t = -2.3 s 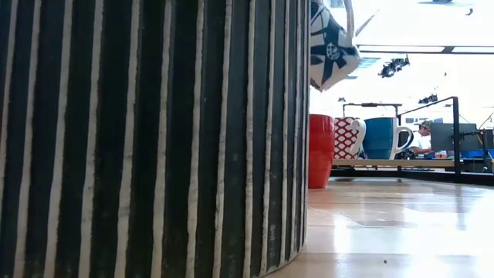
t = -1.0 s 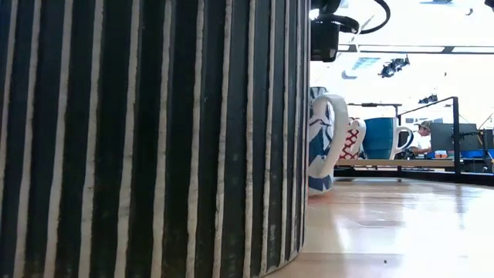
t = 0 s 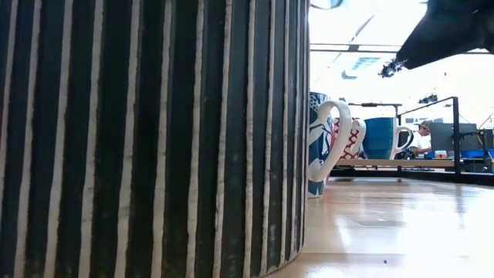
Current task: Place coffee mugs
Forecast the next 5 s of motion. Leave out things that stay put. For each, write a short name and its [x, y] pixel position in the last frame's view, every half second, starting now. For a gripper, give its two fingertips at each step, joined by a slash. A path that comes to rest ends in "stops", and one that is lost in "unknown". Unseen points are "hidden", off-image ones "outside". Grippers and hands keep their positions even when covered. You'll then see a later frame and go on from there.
solid red mug: [306, 151] [306, 151] [306, 151] [306, 151] [306, 151] [306, 151] [306, 151] [306, 151] [315, 134] [315, 116] [306, 107]
robot's left gripper: [231, 61]/[226, 54] [145, 52]/[137, 44] [124, 65]/[118, 60] [115, 80]/[109, 78] [115, 82]/[111, 80] [103, 74]/[99, 72] [101, 66]/[98, 62] [101, 65]/[99, 61] [104, 65]/[101, 62] [106, 65]/[103, 63] [100, 66]/[94, 64]
robot's right gripper: [396, 61]/[403, 68] [346, 82]/[354, 84] [309, 106]/[315, 111] [310, 105]/[316, 111] [292, 93]/[296, 97] [303, 118]/[309, 123] [307, 130]/[313, 133] [311, 145]/[315, 145] [325, 137]/[325, 137] [337, 91]/[337, 91] [320, 104]/[320, 104]

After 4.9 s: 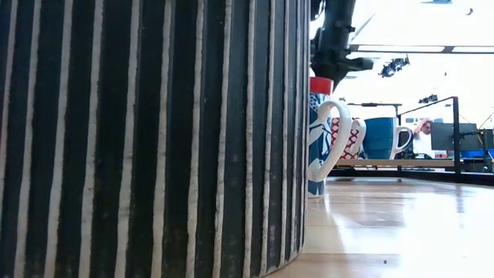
robot's left gripper: [100, 66]/[94, 64] [100, 66]/[94, 64] [100, 66]/[94, 64] [100, 66]/[94, 64] [100, 66]/[94, 64] [101, 66]/[94, 64] [101, 66]/[94, 64] [101, 66]/[94, 64] [101, 66]/[94, 64] [98, 66]/[91, 64] [50, 48]/[38, 35]
robot's right gripper: [324, 101]/[324, 101] [310, 118]/[310, 118] [301, 124]/[301, 124] [302, 124]/[302, 124] [304, 124]/[304, 124] [302, 123]/[306, 124] [294, 121]/[300, 123] [291, 119]/[298, 121] [286, 85]/[292, 87] [308, 41]/[311, 47] [364, 42]/[365, 44]

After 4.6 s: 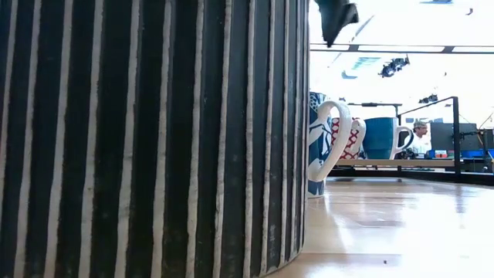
robot's left gripper: [90, 65]/[83, 61] [38, 39]/[22, 24] outside outside outside outside outside outside [17, 28]/[17, 28] [184, 6]/[184, 5] [260, 34]/[260, 33]
robot's right gripper: [328, 43]/[331, 47] [382, 51]/[383, 52] [454, 94]/[460, 91] outside outside outside outside outside outside outside outside

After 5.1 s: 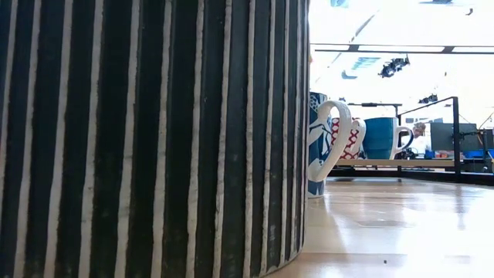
orange mug: [281, 44] [299, 83] [317, 123] [328, 139] [327, 140] [327, 141] [324, 144] [321, 147] [319, 149] stops
robot's left gripper: [274, 40]/[275, 40] [307, 85]/[307, 85] [309, 112]/[309, 112] [314, 124]/[315, 124] [317, 123]/[318, 123] [318, 123]/[319, 123] [316, 124]/[317, 124] [308, 129]/[308, 129] [309, 129]/[311, 129] [306, 130]/[310, 130] [317, 99]/[323, 97]

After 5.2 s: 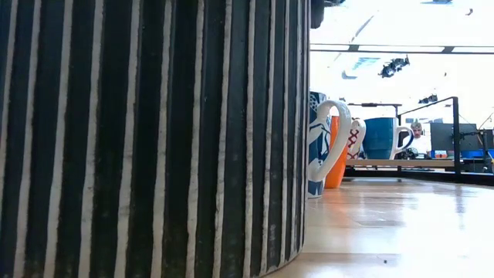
orange mug: [320, 152] [320, 152] [320, 152] [320, 152] [320, 152] [320, 152] [320, 152] [320, 152] [320, 152] [329, 139] [352, 105]
robot's left gripper: [304, 73]/[309, 70] [213, 25]/[209, 15] [105, 23]/[93, 12] [82, 48]/[74, 37] [77, 52]/[70, 42] [51, 47]/[41, 37] [34, 62]/[22, 54] [28, 72]/[17, 66] [33, 70]/[23, 62] [40, 69]/[31, 61] [40, 69]/[31, 61]
robot's right gripper: outside [340, 42]/[348, 47] [345, 30]/[353, 31] [310, 20]/[314, 24] [313, 72]/[321, 78] [313, 106]/[323, 112] [329, 121]/[338, 124] [327, 149]/[340, 152] [323, 153]/[334, 154] [326, 146]/[327, 146] [355, 86]/[355, 86]

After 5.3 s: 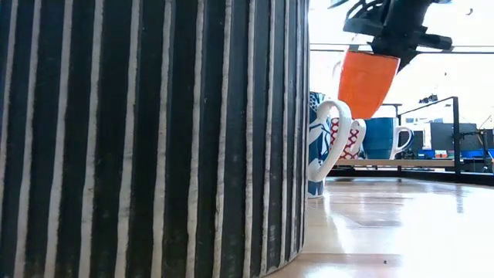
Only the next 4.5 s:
orange mug: [365, 85] [343, 103] [330, 127] [329, 129] [327, 131] [326, 131] [326, 131] [325, 131] stops
robot's right gripper: [379, 87]/[379, 87] [354, 102]/[354, 102] [343, 128]/[343, 128] [340, 129]/[340, 129] [337, 129]/[337, 129] [336, 128]/[336, 128] [336, 128]/[336, 128] [336, 128]/[337, 128] [331, 135]/[331, 135] [331, 133]/[331, 133]

